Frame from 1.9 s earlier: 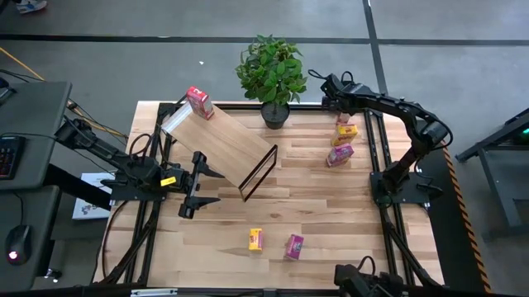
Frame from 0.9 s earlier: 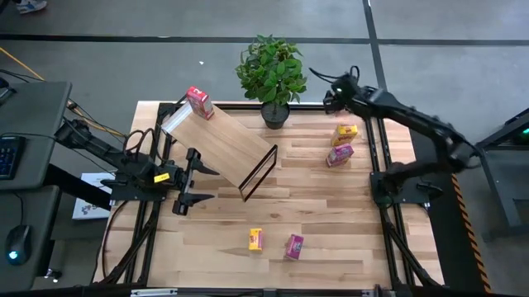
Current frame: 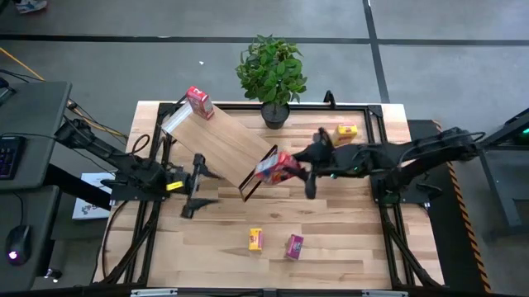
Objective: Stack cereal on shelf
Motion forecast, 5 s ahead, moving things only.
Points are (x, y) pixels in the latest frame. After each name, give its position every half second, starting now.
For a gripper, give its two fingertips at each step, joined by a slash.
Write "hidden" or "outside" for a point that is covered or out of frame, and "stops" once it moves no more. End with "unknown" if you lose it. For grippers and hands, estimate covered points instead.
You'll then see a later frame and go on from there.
red cereal box: (277, 167) (258, 174) (255, 175) (252, 176) (252, 176) (244, 163) (225, 130) (211, 126) (201, 123) stops
robot's left gripper: (226, 178)/(222, 199) (233, 163)/(235, 182) (239, 168)/(239, 186) (242, 163)/(243, 181) (243, 167)/(243, 181) (240, 164)/(241, 173) (214, 130)/(219, 137) (202, 131)/(206, 138) (188, 126)/(195, 130) (190, 130)/(196, 134) (191, 132)/(197, 136)
robot's right gripper: (282, 168)/(284, 159) (263, 176)/(265, 166) (261, 173)/(263, 163) (257, 179)/(258, 169) (256, 178)/(257, 168) (261, 173)/(263, 163) (279, 165)/(281, 156) (278, 167)/(281, 157) (273, 170)/(276, 160) stops

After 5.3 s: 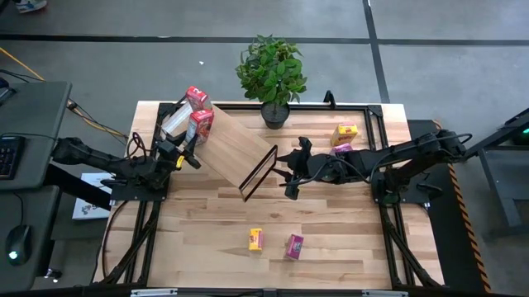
robot's left gripper: (191, 132)/(198, 136) (191, 132)/(198, 136) (191, 133)/(200, 139) (190, 131)/(200, 138) (188, 128)/(199, 136) (184, 122)/(195, 130) (203, 139)/(206, 148) (207, 149)/(207, 149) (203, 141)/(203, 141) (196, 131)/(196, 131) (194, 129)/(194, 129)

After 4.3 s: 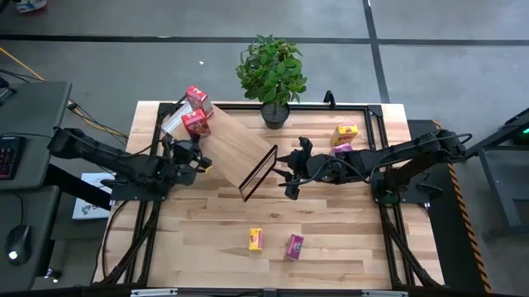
red cereal box: (196, 125) (196, 123) (196, 121) (195, 118) (193, 116) stops
robot's left gripper: (199, 135)/(199, 135) (193, 128)/(193, 128) (209, 140)/(209, 140) (211, 129)/(211, 129) (207, 124)/(207, 124) (202, 122)/(202, 122) (207, 124)/(207, 124) (208, 170)/(208, 170) (210, 166)/(210, 166) stops
robot's right gripper: (273, 169)/(275, 160) (273, 169)/(275, 160) (273, 169)/(276, 160) (273, 169)/(276, 160) (273, 169)/(276, 160) (273, 169)/(276, 160) (273, 167)/(276, 159) (272, 166)/(275, 157) (292, 157)/(300, 145) (345, 165)/(346, 149) (351, 161)/(347, 145)

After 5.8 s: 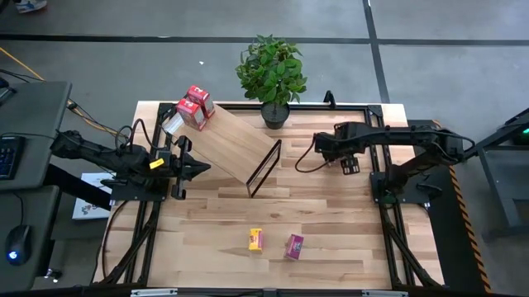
purple cereal box: (340, 155) (340, 155) (340, 155) (333, 162) (293, 157) (251, 141) (238, 136) (243, 139) (247, 143) stops
robot's left gripper: (210, 166)/(210, 167) (211, 167)/(211, 167) (211, 167)/(211, 167) (211, 166)/(211, 166) (211, 166)/(211, 166) (210, 164)/(210, 164) (212, 154)/(212, 154) (230, 136)/(230, 136) (236, 137)/(236, 137) stops
robot's right gripper: (347, 157)/(344, 142) (343, 162)/(339, 146) (343, 159)/(340, 148) (341, 168)/(341, 160) (301, 164)/(302, 155) (255, 149)/(257, 141) (254, 140)/(257, 133) (252, 146)/(254, 138) (252, 144)/(254, 136) (249, 145)/(252, 137) (247, 143)/(251, 132)

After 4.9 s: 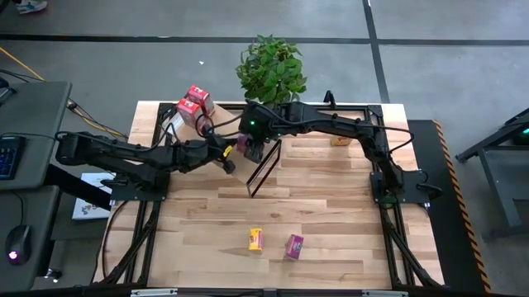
purple cereal box: (247, 144) (247, 141) (247, 140) (248, 139) (248, 139) (244, 137) (236, 133) (232, 130) (229, 128) (227, 125) (221, 121)
robot's left gripper: (238, 140)/(238, 140) (228, 132)/(228, 132) (222, 139)/(222, 139) (210, 159)/(210, 159) (205, 161)/(205, 161) stops
robot's right gripper: (247, 143)/(250, 133) (248, 140)/(252, 125) (262, 143)/(264, 128) (276, 150)/(276, 150) (264, 150)/(264, 150) (256, 149)/(256, 149) (245, 144)/(245, 144) (241, 140)/(241, 140) (237, 138)/(237, 138) (235, 134)/(235, 134) (228, 132)/(228, 132)

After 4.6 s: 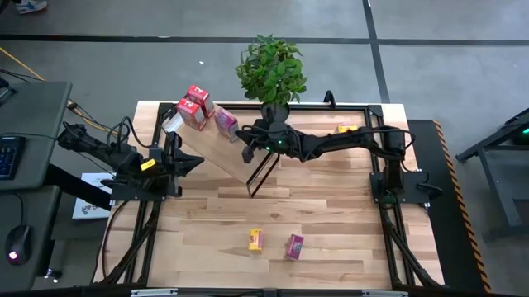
purple cereal box: (226, 125) (221, 121) (220, 120) (220, 118) stops
robot's left gripper: (204, 159)/(204, 159) (204, 159)/(204, 159) (204, 159)/(204, 159) (204, 159)/(204, 159) (204, 159)/(204, 159) (205, 160)/(205, 160) (205, 160)/(205, 160) (211, 174)/(211, 175) (259, 201)/(254, 217) (274, 234)/(258, 246) (257, 231)/(243, 239)
robot's right gripper: (235, 133)/(235, 133) (229, 130)/(229, 130) (227, 137)/(227, 137) (224, 134)/(224, 134) (226, 129)/(226, 129) (237, 145)/(237, 145) (282, 178)/(282, 178) (296, 190)/(296, 190) (307, 184)/(307, 184) stops

